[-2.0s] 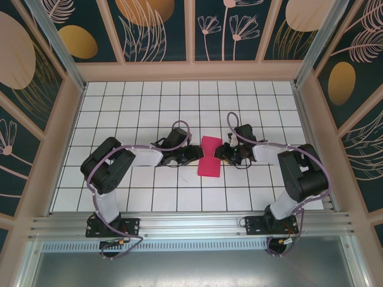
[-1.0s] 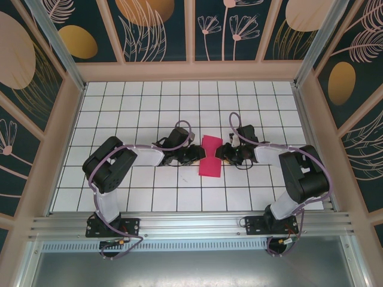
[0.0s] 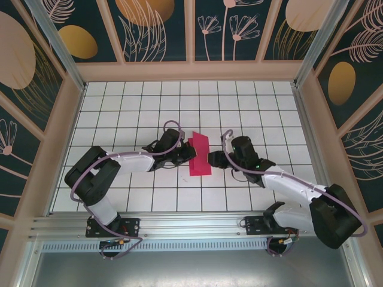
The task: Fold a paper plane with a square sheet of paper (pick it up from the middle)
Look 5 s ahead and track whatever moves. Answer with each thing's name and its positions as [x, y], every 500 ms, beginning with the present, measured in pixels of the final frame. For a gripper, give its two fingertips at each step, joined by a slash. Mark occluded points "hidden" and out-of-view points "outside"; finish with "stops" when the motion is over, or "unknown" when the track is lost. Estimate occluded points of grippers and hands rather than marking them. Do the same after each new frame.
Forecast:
robot's left gripper: [195, 154]/[196, 154] [195, 154]/[195, 154] [195, 154]/[196, 154] [194, 154]/[197, 152] [180, 150]/[191, 144] [182, 151]/[188, 148] [186, 154]/[188, 153] [191, 159]/[191, 159] stops
robot's right gripper: [209, 155]/[217, 154] [196, 175]/[203, 168] [193, 168]/[199, 162] [196, 165]/[196, 165] [194, 160]/[194, 159] [197, 157]/[197, 157] [200, 158]/[201, 158] [201, 158]/[201, 158] [200, 158]/[201, 158] [205, 152]/[206, 152] [205, 151]/[206, 152]

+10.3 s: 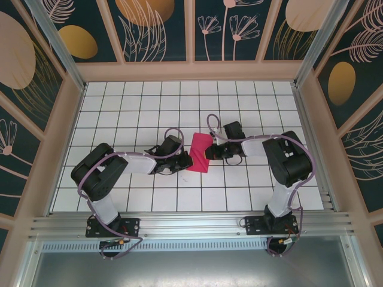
robot's left gripper: [190, 164]/[192, 163] [192, 160]/[194, 159] [197, 154]/[198, 153] [197, 156]/[198, 155] [198, 148]/[201, 147] [197, 151]/[200, 150] [197, 149]/[200, 148] [195, 150]/[198, 149] [196, 147]/[198, 146] [199, 153]/[200, 153] [198, 157]/[200, 156]

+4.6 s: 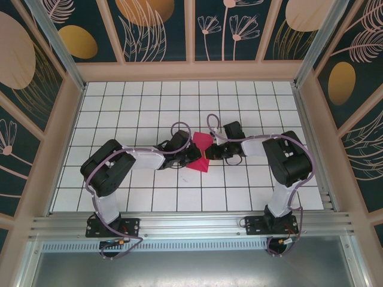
robot's left gripper: [199, 155]/[200, 155] [198, 157]/[200, 156] [200, 156]/[201, 155] [202, 163]/[202, 162] [204, 160]/[204, 160] [204, 166]/[205, 166] stops

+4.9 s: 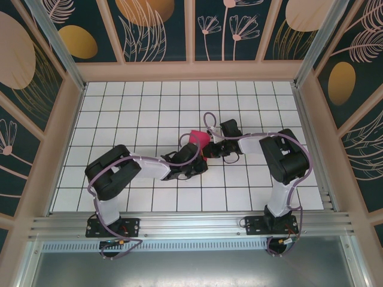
robot's left gripper: [205, 167]/[206, 167] [201, 158]/[202, 158] [199, 162]/[200, 161] [198, 160]/[199, 159] [195, 156]/[196, 156] [194, 154]/[195, 153] [193, 151]/[194, 151] stops
robot's right gripper: [202, 155]/[203, 154] [202, 154]/[203, 154] [202, 154]/[203, 154] [202, 154]/[203, 154] [202, 154]/[203, 154] [202, 154]/[202, 154] [202, 154]/[202, 154] [202, 154]/[202, 154] [201, 153]/[205, 153] [197, 155]/[198, 155] [196, 165]/[196, 165]

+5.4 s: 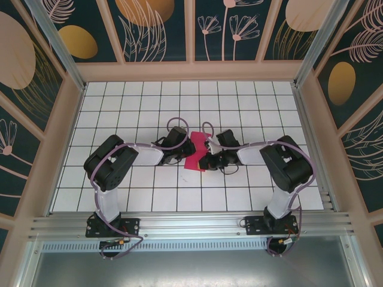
robot's right gripper: [198, 167]/[199, 167] [204, 173]/[205, 173] [202, 158]/[203, 158] [195, 158]/[196, 158] [196, 160]/[197, 160] [200, 167]/[201, 168] [205, 172]/[208, 172] [208, 147]/[213, 150] [207, 147]/[212, 150] [205, 145]/[210, 148] [202, 146]/[206, 149]

